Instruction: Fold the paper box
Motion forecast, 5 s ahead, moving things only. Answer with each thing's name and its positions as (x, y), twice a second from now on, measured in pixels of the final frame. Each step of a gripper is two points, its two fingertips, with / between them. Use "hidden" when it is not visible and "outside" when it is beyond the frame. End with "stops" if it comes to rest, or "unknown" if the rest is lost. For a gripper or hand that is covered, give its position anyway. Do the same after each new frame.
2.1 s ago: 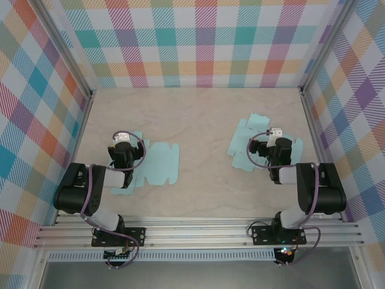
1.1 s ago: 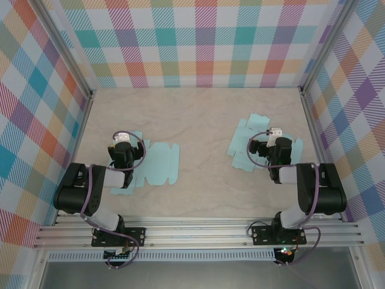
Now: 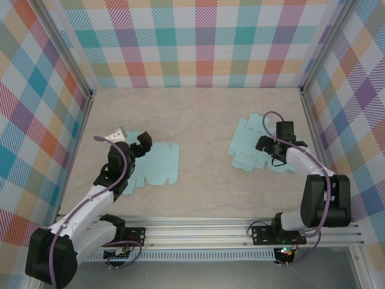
light blue paper box: (263, 146) (263, 146) (256, 146) (230, 149) (221, 150) (224, 149) (225, 149) (226, 150) (227, 150) (221, 150) (215, 149)
robot's left gripper: (125, 141)/(144, 133) (141, 143)/(160, 135) (149, 144)/(166, 134) (165, 144)/(178, 137) (176, 156)/(188, 150) (186, 154)/(193, 151) (188, 152)/(193, 149) (194, 147)/(194, 147) (201, 129)/(201, 129) (195, 126)/(195, 126) (192, 128)/(192, 128)
robot's right gripper: (262, 145)/(279, 153) (252, 152)/(268, 160) (243, 157)/(258, 163) (210, 161)/(223, 167) (218, 149)/(232, 155) (224, 153)/(239, 159) (223, 155)/(238, 160) (224, 156)/(239, 161) (236, 142)/(253, 142) (238, 134)/(252, 128) (232, 127)/(245, 114)

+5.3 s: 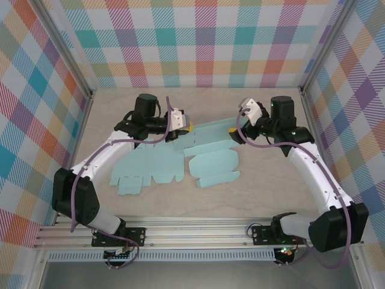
light blue paper box: (211, 149) (211, 153) (207, 150) (205, 149) (204, 149) (205, 149) (210, 153) (220, 158) (226, 156) stops
robot's left gripper: (192, 127)/(192, 127) (191, 130)/(191, 130) (192, 125)/(192, 125) (188, 106)/(191, 125) (193, 106)/(194, 124) (198, 120)/(198, 124) (202, 125)/(202, 126) (211, 137)/(211, 137) (218, 133)/(218, 133) stops
robot's right gripper: (231, 129)/(245, 111) (228, 131)/(239, 116) (231, 127)/(232, 126) (225, 131)/(225, 131) (223, 131)/(223, 131) (223, 131)/(223, 131) (222, 133)/(229, 123) (237, 126)/(251, 124) (242, 125)/(258, 130) (233, 127)/(249, 133) (230, 131)/(240, 138)

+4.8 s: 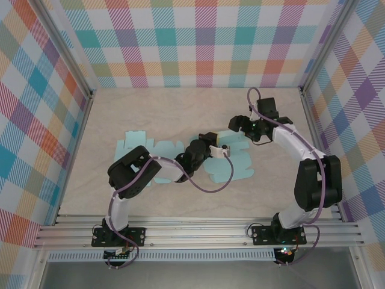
light blue paper box: (226, 155) (227, 154) (227, 154) (228, 154) (228, 153) (227, 151) (226, 150) (225, 147) stops
robot's left gripper: (217, 134)/(217, 134) (218, 133)/(218, 133) (218, 133)/(218, 133) (218, 132)/(218, 133) (219, 132)/(219, 132) (217, 131)/(217, 131) (216, 130)/(216, 130) (213, 126)/(213, 126) stops
robot's right gripper: (230, 127)/(243, 133) (231, 134)/(235, 137) (249, 133)/(257, 139) (248, 127)/(258, 133) (235, 127)/(245, 132) (236, 129)/(239, 131) (236, 130)/(243, 134) (247, 142)/(253, 147) (244, 136)/(250, 140) (241, 131)/(245, 133) (236, 131)/(238, 133)

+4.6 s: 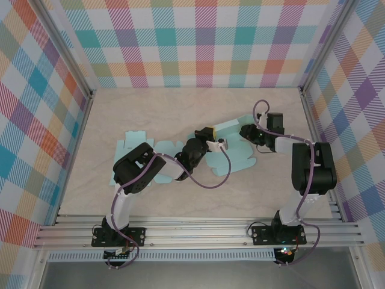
robot's right gripper: (240, 131)/(243, 133) (235, 133)/(237, 134) (232, 133)/(237, 136) (253, 129)/(260, 132) (257, 113)/(261, 116) (247, 124)/(250, 126) (240, 130)/(244, 132) (237, 132)/(242, 135) (236, 134)/(241, 137) (234, 133)/(239, 135) (233, 132)/(239, 133)

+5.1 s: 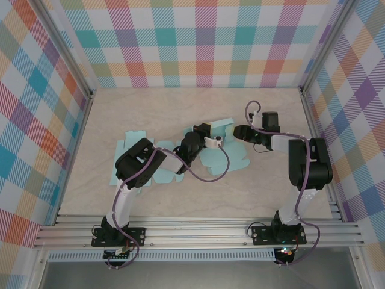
light blue paper box: (217, 146) (218, 146) (219, 146) (218, 146) (217, 145) (213, 149) (208, 153) stops
robot's left gripper: (210, 125)/(210, 125) (212, 126)/(212, 126) (211, 125)/(211, 126) (206, 111)/(213, 124) (169, 100)/(194, 105) (161, 128)/(182, 124) (165, 132)/(185, 128) (170, 142)/(186, 138) (174, 143)/(190, 137) (175, 145)/(189, 138) (174, 156)/(184, 152)
robot's right gripper: (233, 132)/(239, 133) (230, 128)/(236, 129) (230, 129)/(235, 129) (234, 130)/(234, 130) (236, 130)/(237, 130) (230, 134)/(230, 134) (226, 137)/(227, 137) (227, 135)/(228, 135) (226, 135)/(227, 135) (226, 138)/(226, 138) (225, 139)/(226, 139)

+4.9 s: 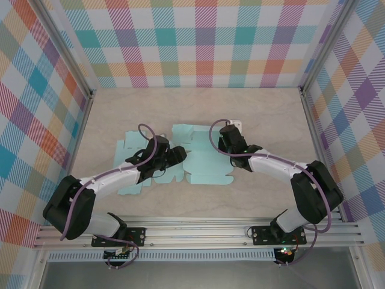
light blue paper box: (206, 152) (205, 154) (205, 155) (205, 156) (204, 158) stops
robot's left gripper: (172, 158)/(183, 153) (180, 152)/(187, 149) (186, 153)/(190, 151) (175, 155)/(186, 150) (177, 156)/(188, 152) (185, 150)/(189, 148) (188, 148)/(196, 146) (174, 144)/(185, 144) (143, 139)/(154, 135) (161, 138)/(169, 137) (175, 144)/(179, 144)
robot's right gripper: (226, 138)/(227, 138) (224, 139)/(225, 139) (224, 140)/(224, 140) (223, 140)/(224, 140) (222, 142)/(223, 142) (221, 144)/(221, 144) (219, 146)/(220, 146) (221, 145)/(221, 145) (221, 144)/(221, 144) stops

